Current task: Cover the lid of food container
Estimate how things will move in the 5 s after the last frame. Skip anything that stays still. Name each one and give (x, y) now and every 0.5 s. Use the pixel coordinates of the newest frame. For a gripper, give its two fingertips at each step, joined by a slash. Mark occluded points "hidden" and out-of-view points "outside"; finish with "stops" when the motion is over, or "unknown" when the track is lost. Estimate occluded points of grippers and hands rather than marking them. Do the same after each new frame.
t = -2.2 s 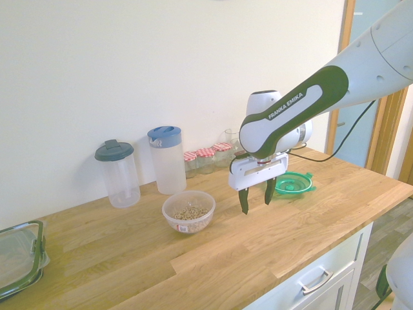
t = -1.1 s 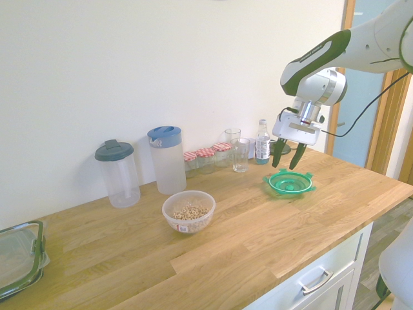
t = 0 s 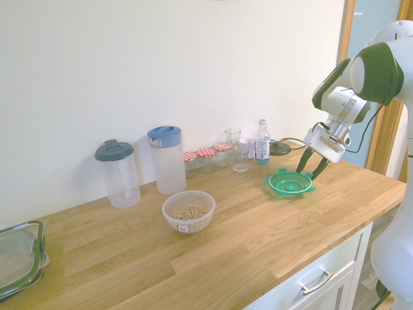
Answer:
green plastic lid: (290, 183) (290, 183) (289, 183) (290, 182) (291, 180) (286, 175) (255, 158) (241, 151) (230, 149) (210, 158) (204, 170)
robot gripper: (297, 173)/(312, 180) (294, 176)/(312, 181) (290, 177)/(308, 181) (293, 178)/(307, 180) (297, 179)/(305, 179) (294, 174)/(298, 173) (262, 152)/(266, 150) (248, 143)/(252, 140) (232, 141)/(236, 137) (208, 153)/(211, 149) (200, 168)/(202, 164)

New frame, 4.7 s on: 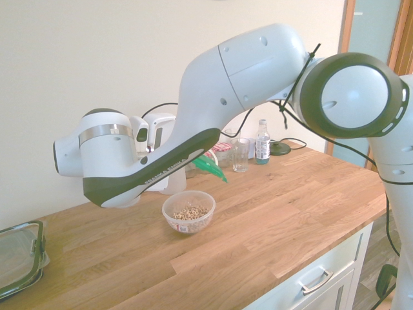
green plastic lid: (203, 163) (204, 174) (198, 185) (193, 188) (193, 188) (190, 195) (188, 198) (187, 201) (185, 205) stops
robot gripper: (200, 159)/(203, 155) (200, 172)/(202, 168) (192, 186)/(194, 181) (187, 190)/(189, 185) (187, 190)/(188, 185) (184, 197)/(186, 192) (181, 201)/(182, 196) (173, 210)/(173, 193) (165, 218)/(164, 191) (159, 220)/(160, 187) (162, 197)/(177, 174)

